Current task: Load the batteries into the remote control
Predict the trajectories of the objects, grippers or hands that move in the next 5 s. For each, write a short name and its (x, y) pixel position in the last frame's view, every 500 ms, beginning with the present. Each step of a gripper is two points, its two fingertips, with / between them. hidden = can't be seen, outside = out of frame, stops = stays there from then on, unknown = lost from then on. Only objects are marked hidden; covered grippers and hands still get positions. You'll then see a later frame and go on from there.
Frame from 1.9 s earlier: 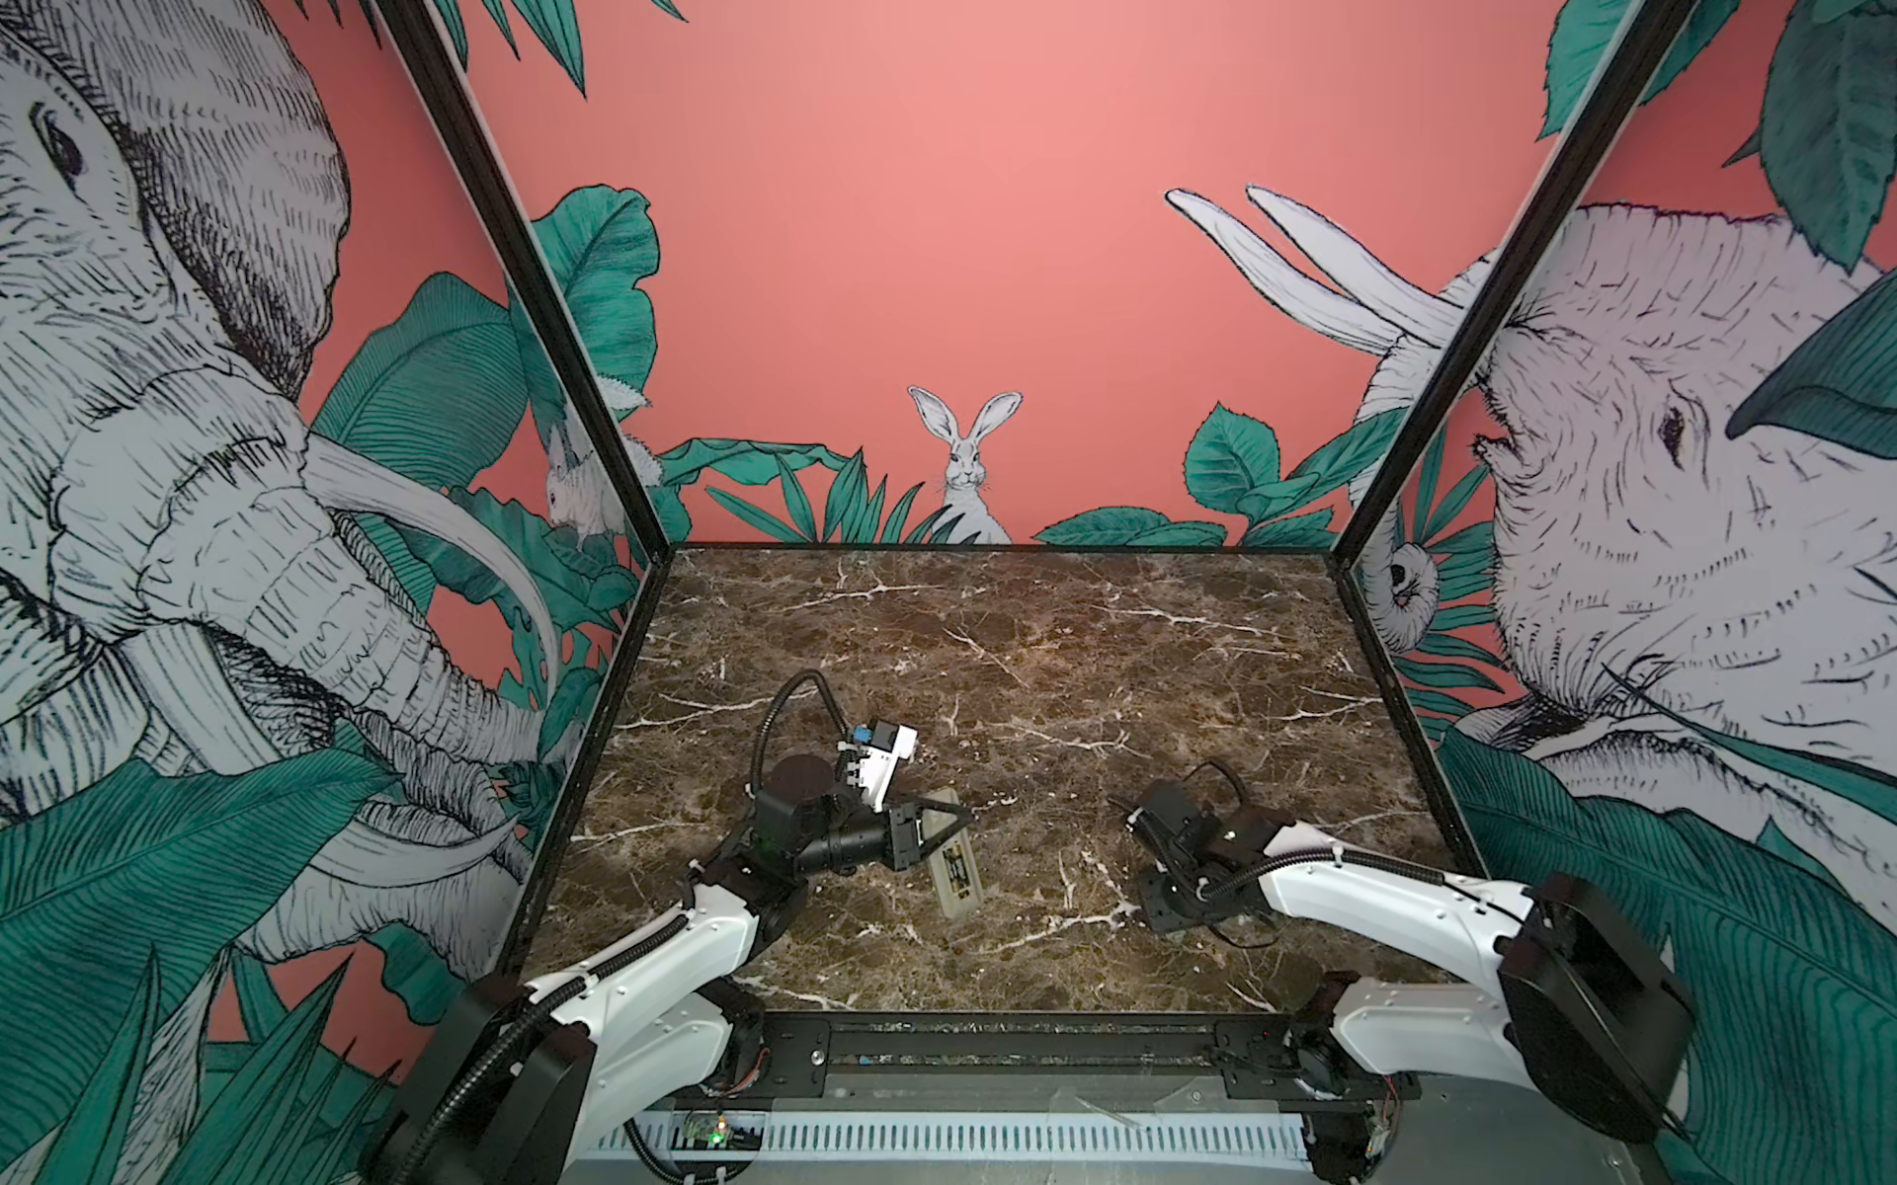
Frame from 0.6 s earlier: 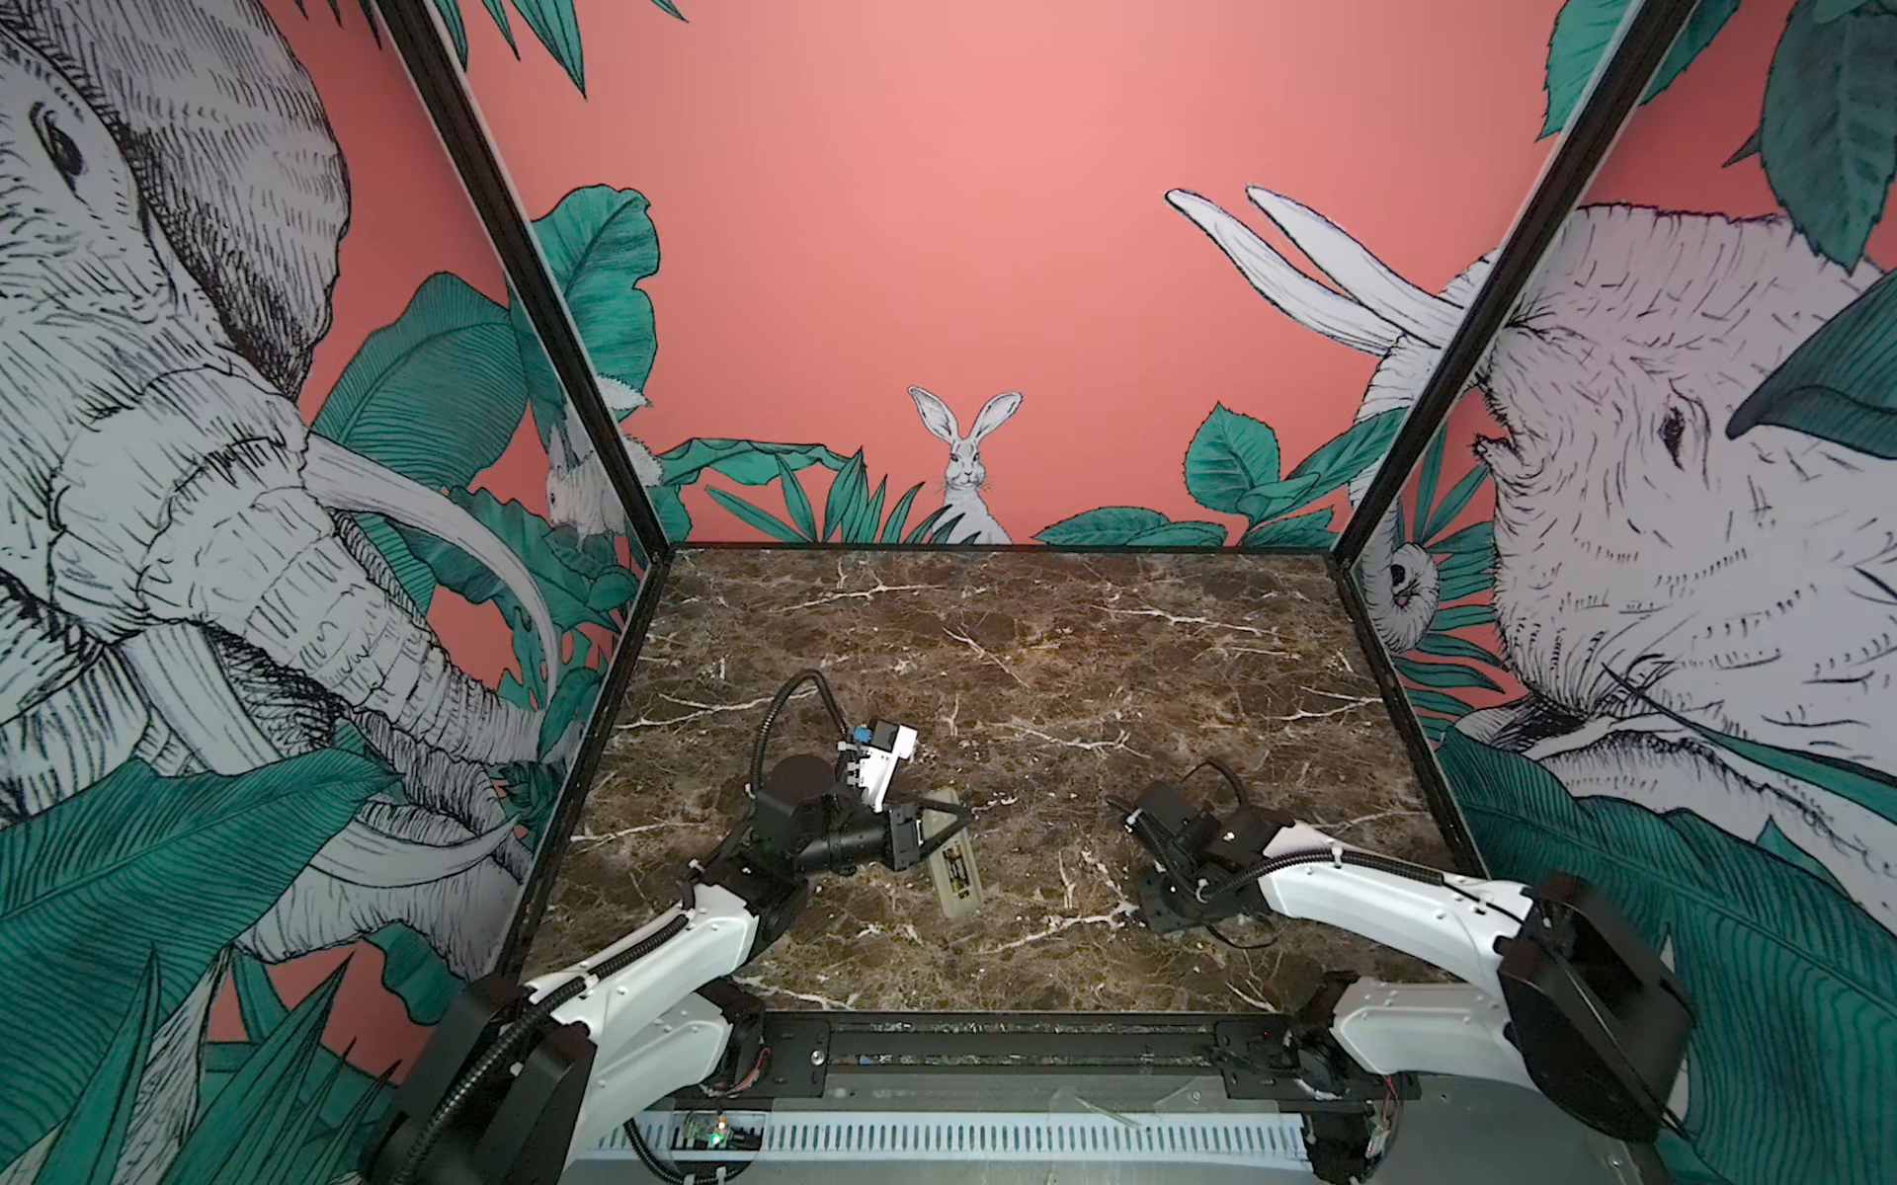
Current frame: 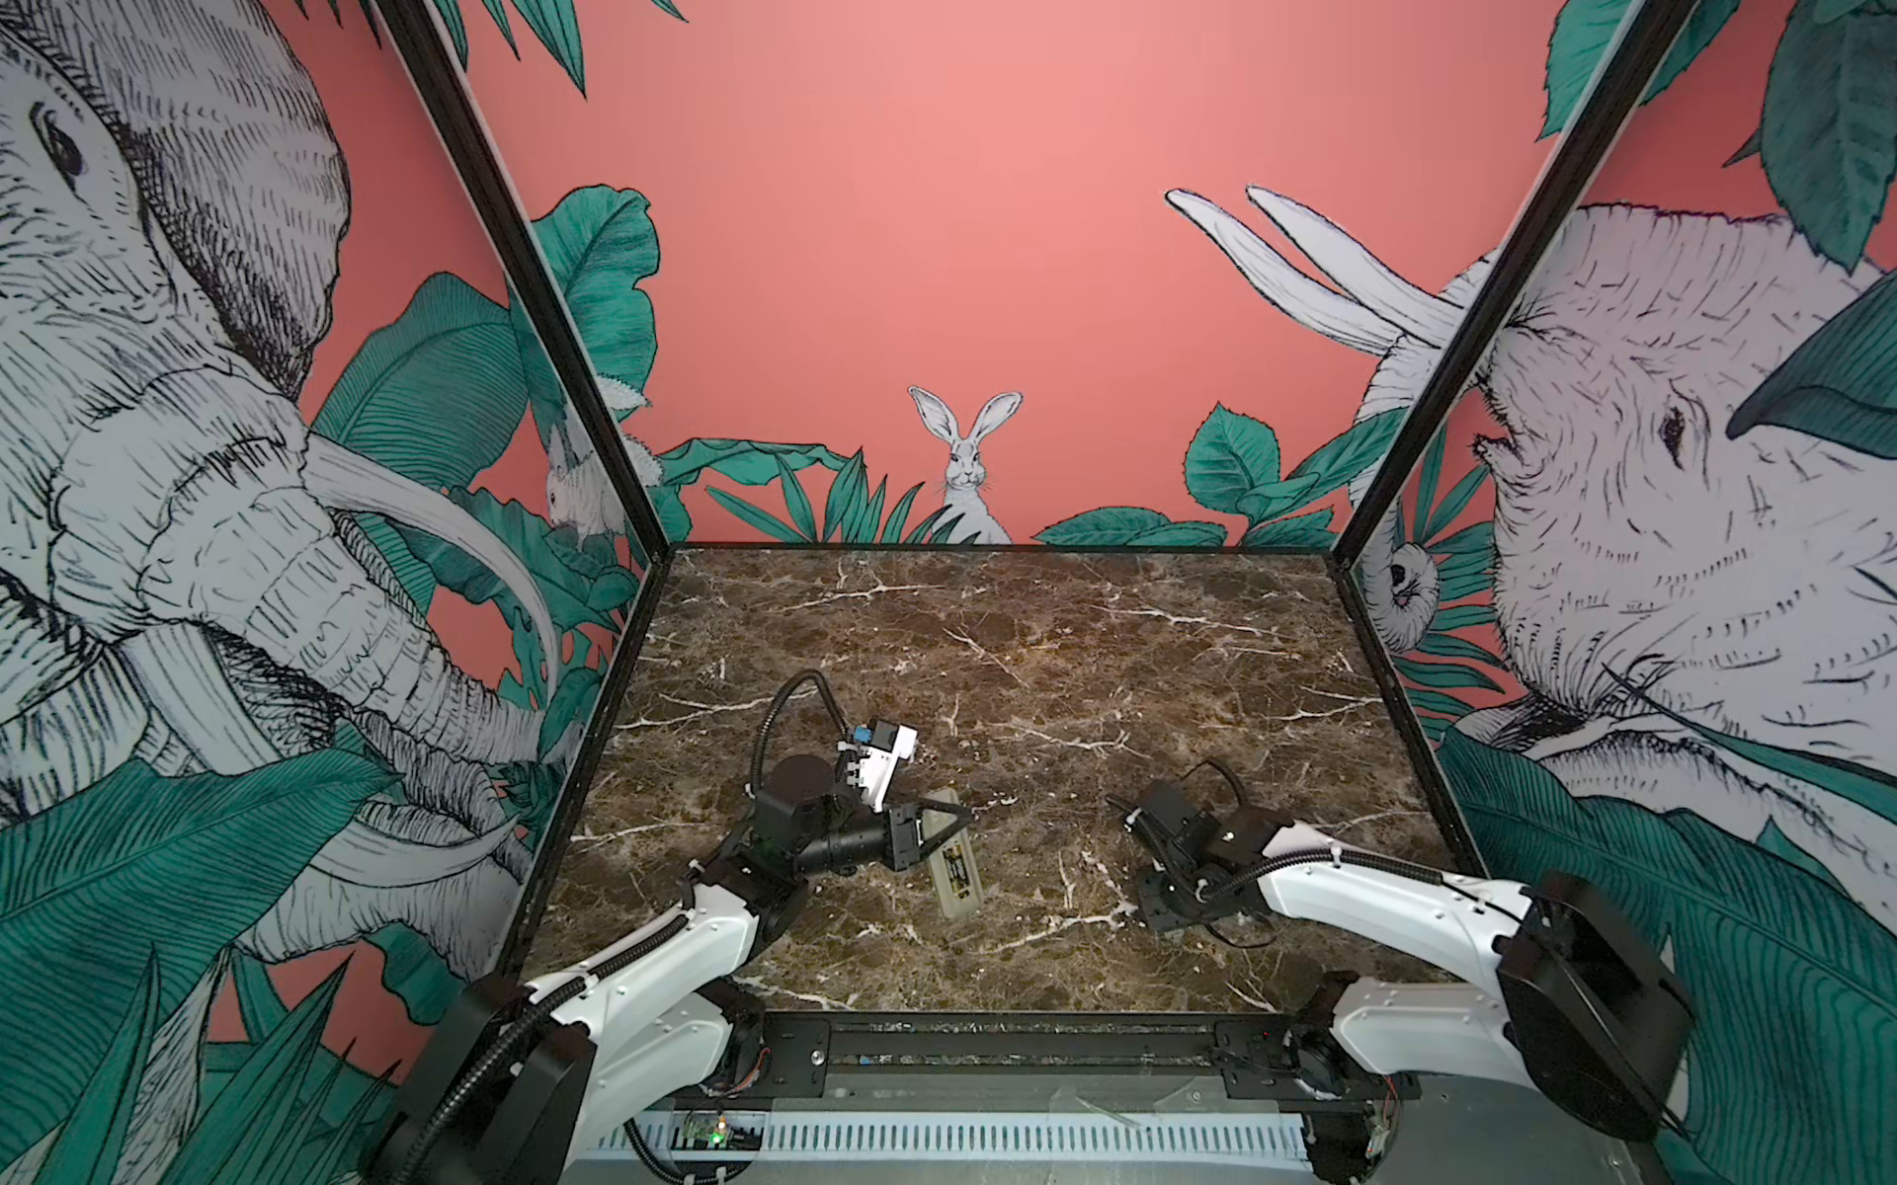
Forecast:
robot's right gripper: (1151, 907)/(1169, 904) (1153, 907)/(1170, 905) (1159, 906)/(1168, 905) (1162, 908)/(1162, 908) (1078, 903)/(1079, 903) (1057, 907)/(1070, 901) (1062, 920)/(1097, 899) (1076, 923)/(1108, 902) (1069, 925)/(1094, 907) stops

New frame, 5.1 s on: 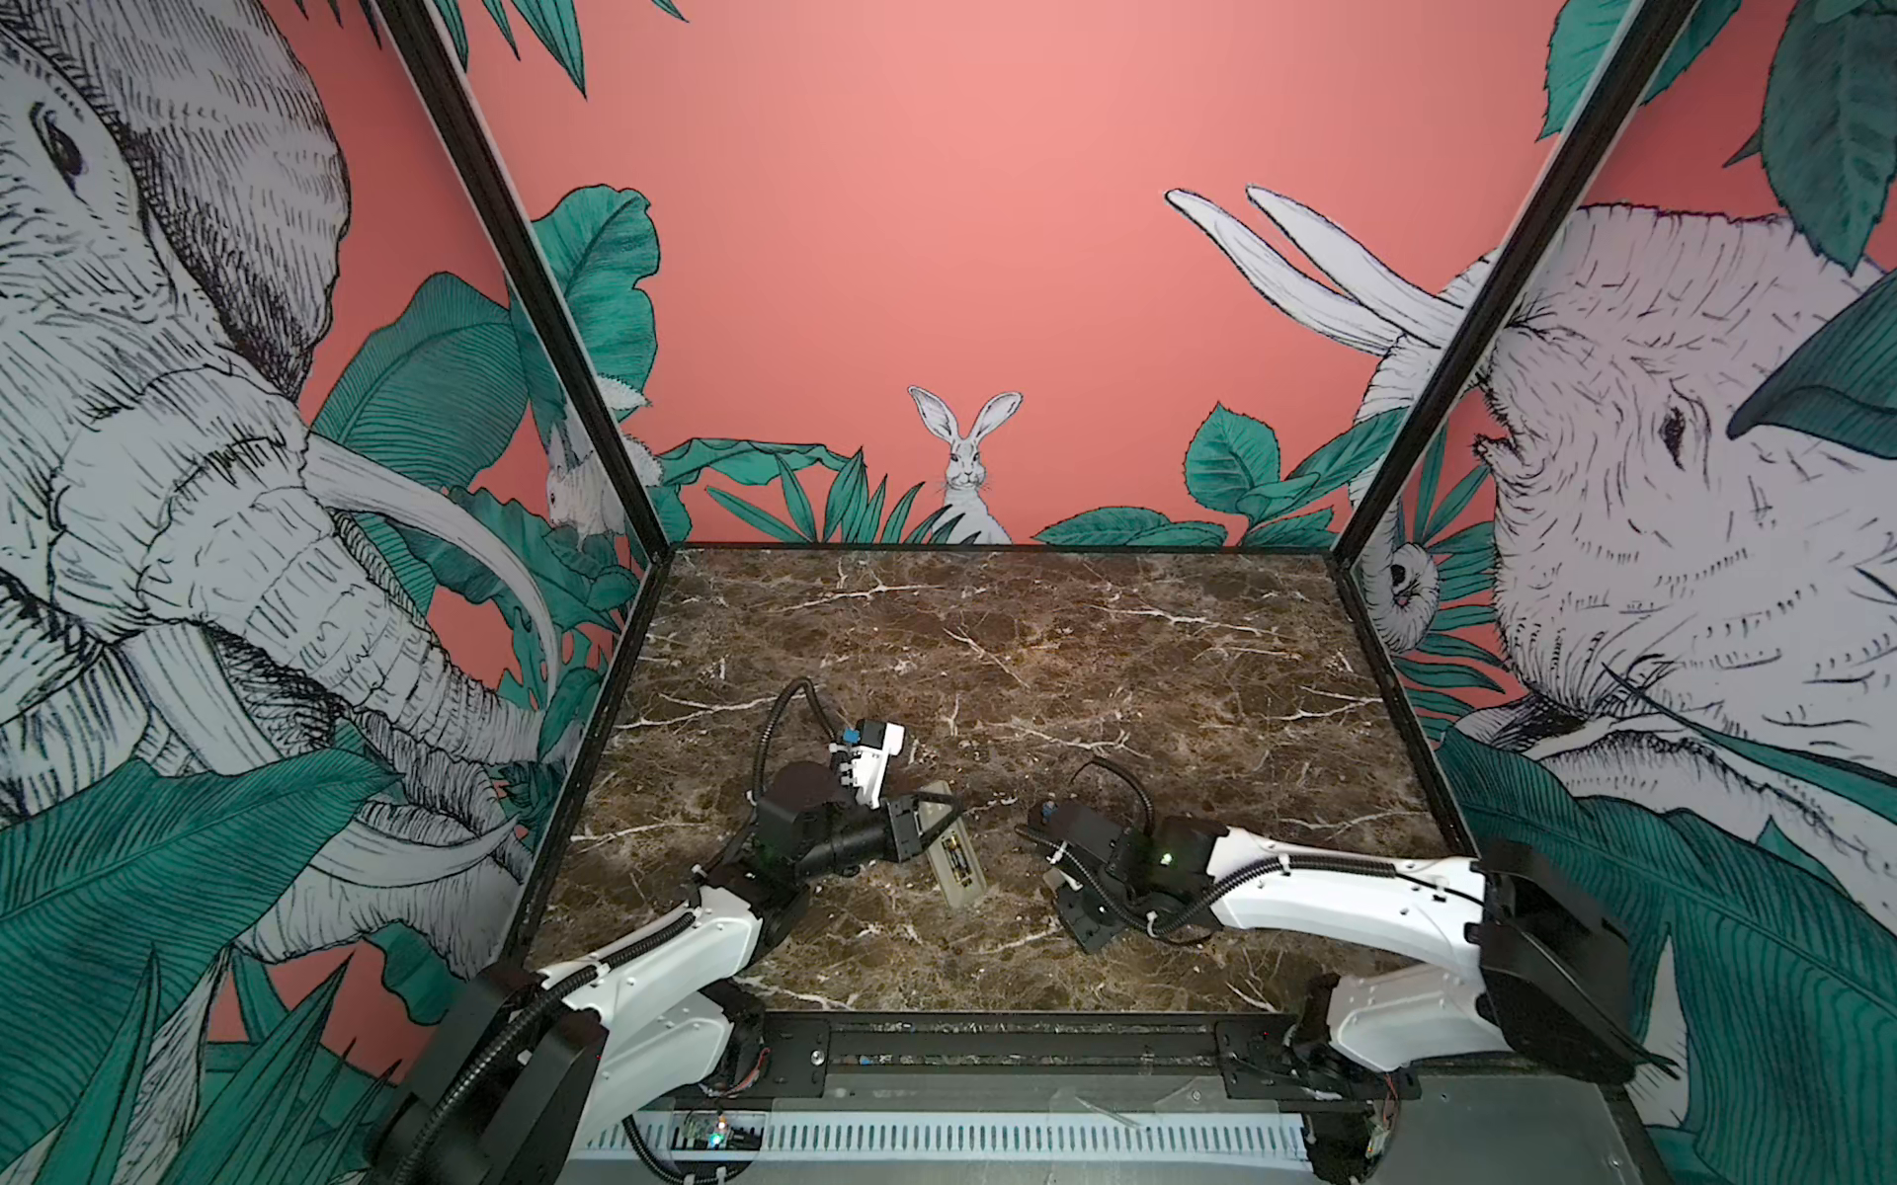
robot's right gripper: (1068, 912)/(1080, 904) (1007, 877)/(1019, 868) (976, 863)/(988, 854) (975, 867)/(987, 858) (972, 863)/(984, 854) (969, 861)/(981, 852) (963, 863)/(974, 854) (960, 862)/(972, 853) (951, 859)/(973, 842) (944, 856)/(980, 827) (964, 862)/(1004, 831)

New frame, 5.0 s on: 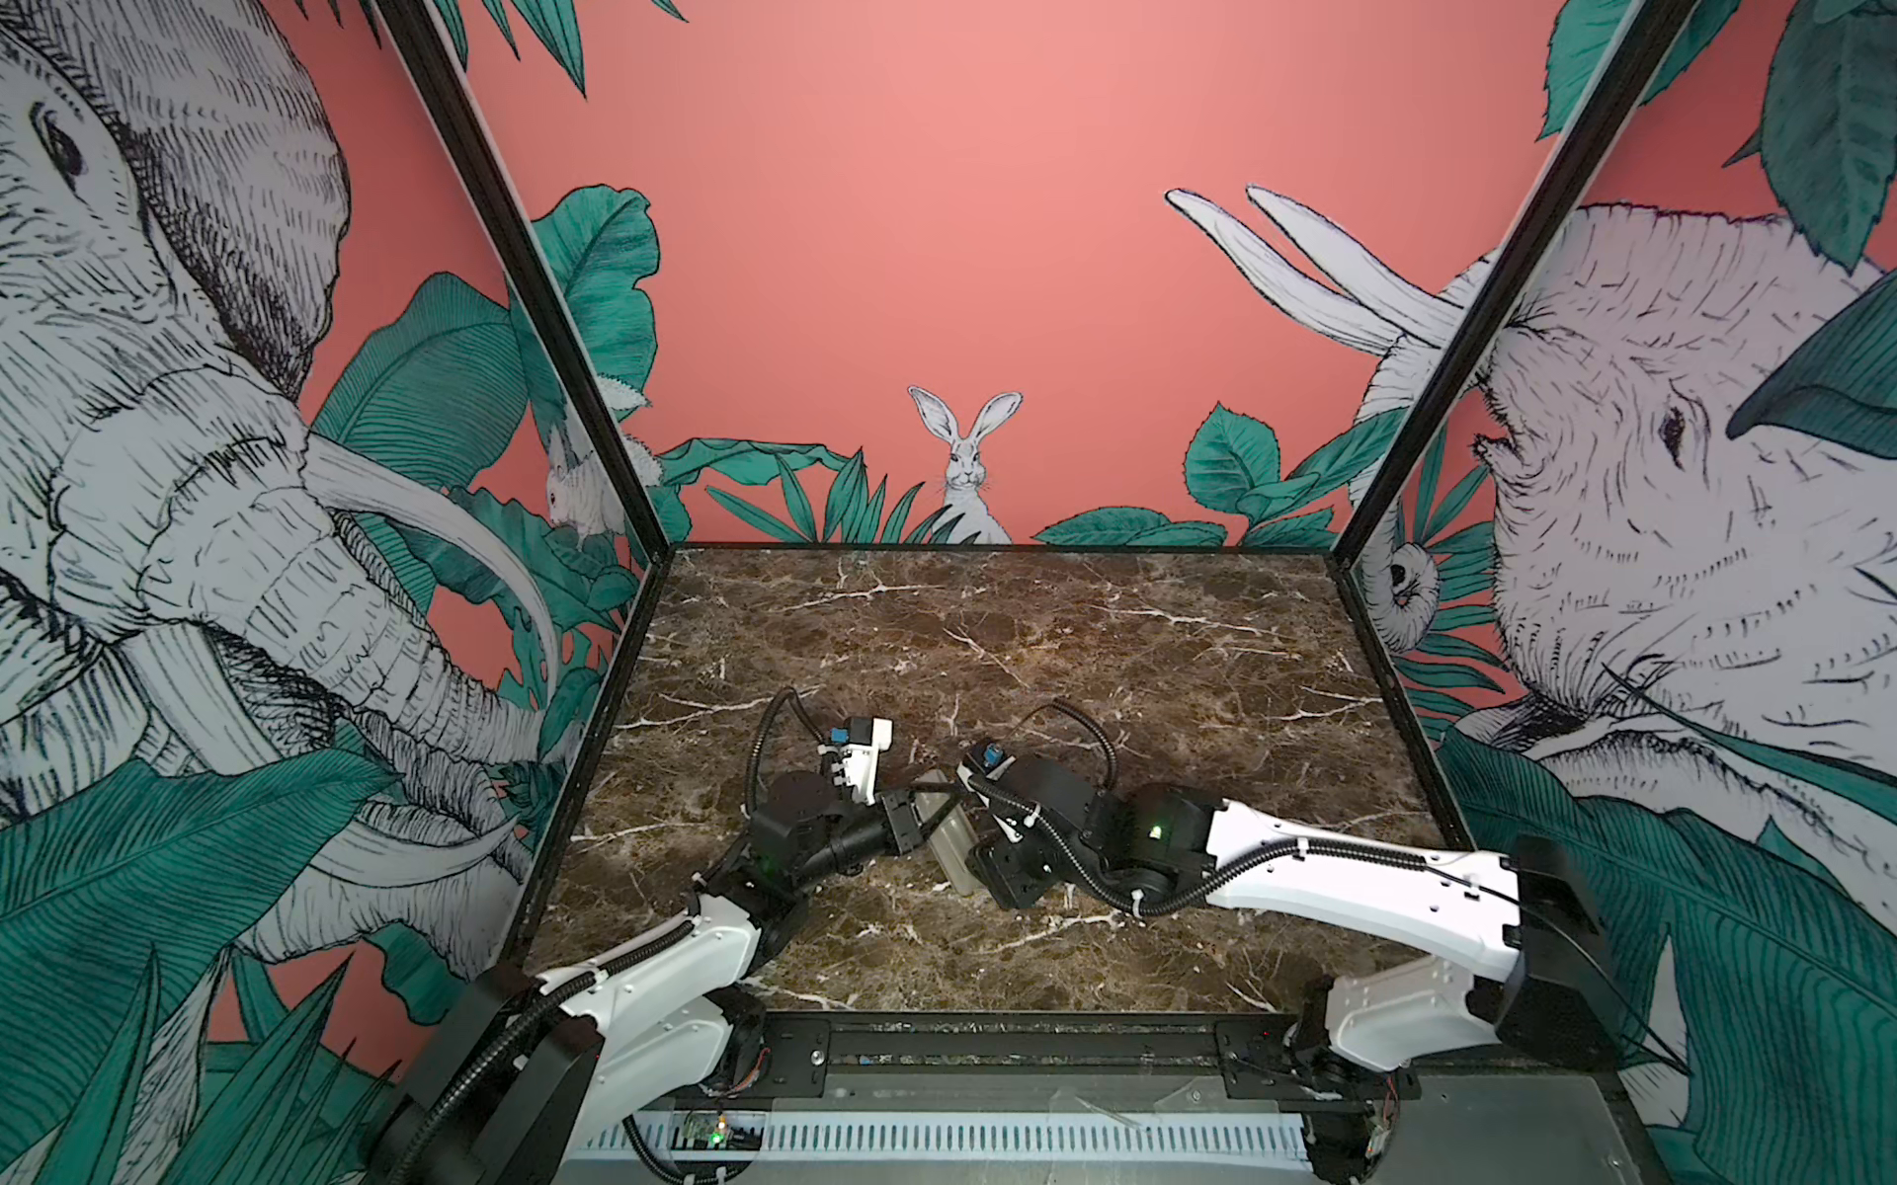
robot's right gripper: (967, 863)/(1008, 832) (973, 859)/(1015, 830) (970, 857)/(1010, 829) (970, 858)/(1010, 831) (969, 857)/(1009, 830) (968, 856)/(1007, 829) (961, 857)/(1003, 822) (954, 859)/(1004, 818) (942, 862)/(991, 823) (940, 855)/(975, 826) (942, 851)/(970, 827)

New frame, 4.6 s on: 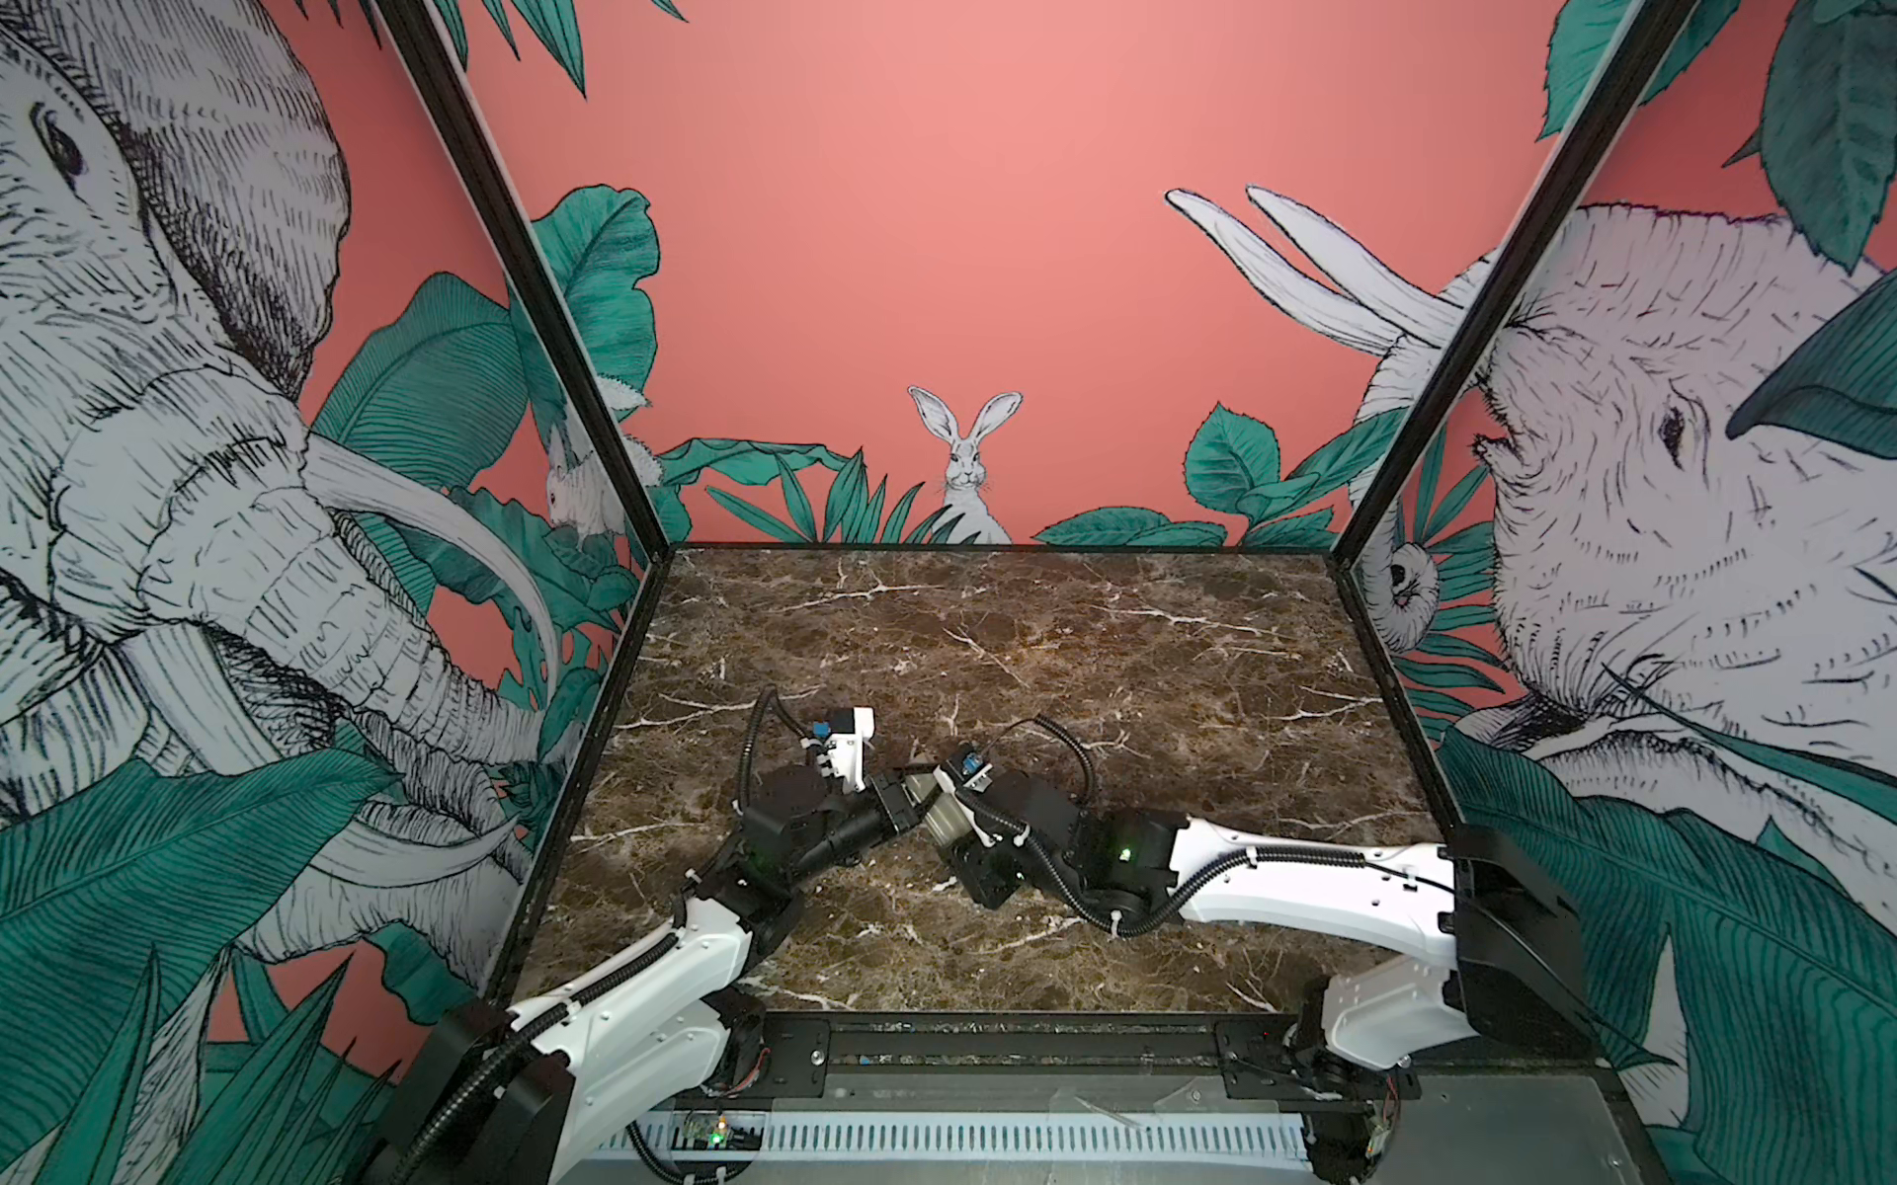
white remote control: (952, 821) (969, 811) (987, 802) (1002, 795) (1000, 801) (999, 806) stops
robot's left gripper: (947, 775)/(953, 771) (949, 773)/(955, 769) (945, 773)/(959, 767) (950, 774)/(976, 786) (967, 769)/(980, 813) (1014, 776)/(1013, 831) (1019, 791)/(1015, 836) (1022, 791)/(1019, 833) (1024, 796)/(1020, 839) (1024, 795)/(1021, 833) (1022, 787)/(1025, 822)
robot's right gripper: (940, 853)/(973, 827) (942, 851)/(970, 827) (959, 842)/(986, 819) (1000, 830)/(1026, 809) (1007, 845)/(1023, 816) (997, 865)/(1003, 829) (1004, 880)/(1006, 842) (1004, 881)/(1005, 842) (1007, 883)/(1007, 844) (1006, 881)/(1006, 843) (1019, 878)/(1030, 810)

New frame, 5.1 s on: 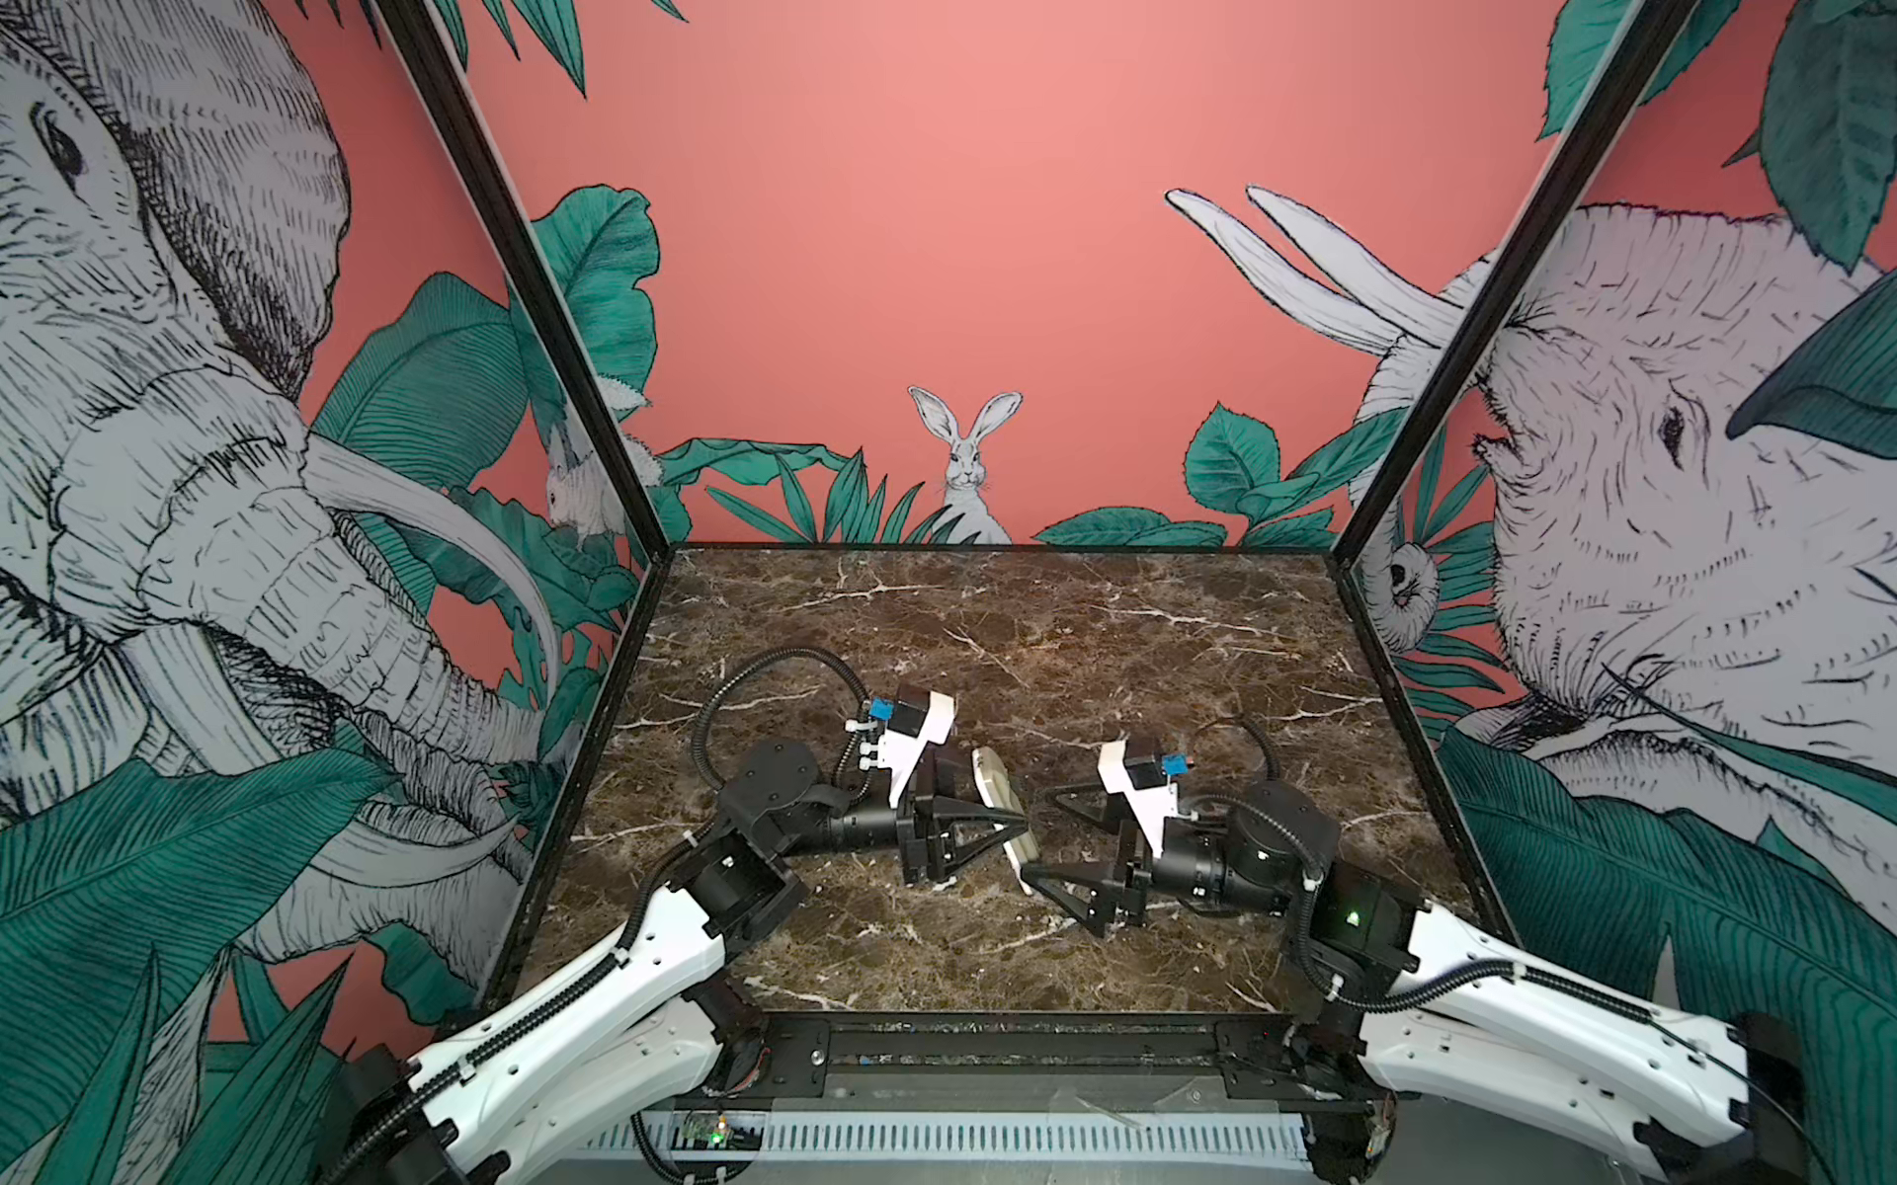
white remote control: (1008, 818) (989, 803) (957, 796) (928, 822) stops
robot's left gripper: (1021, 786)/(1026, 819) (998, 768)/(1015, 796) (958, 759)/(987, 778) (925, 796)/(959, 808) (914, 813)/(948, 822) (916, 816)/(949, 822) (892, 815)/(952, 823) (808, 781)/(880, 782) (726, 712)/(801, 710) stops
robot's right gripper: (1023, 874)/(1039, 805) (1036, 853)/(1072, 789) (1058, 837)/(1111, 784) (1073, 832)/(1135, 787) (1084, 821)/(1151, 781) (1102, 814)/(1172, 777) (1122, 796)/(1195, 766) (1203, 779)/(1286, 775) (1252, 772)/(1335, 779) (1259, 749)/(1337, 761) (1251, 709)/(1322, 723)

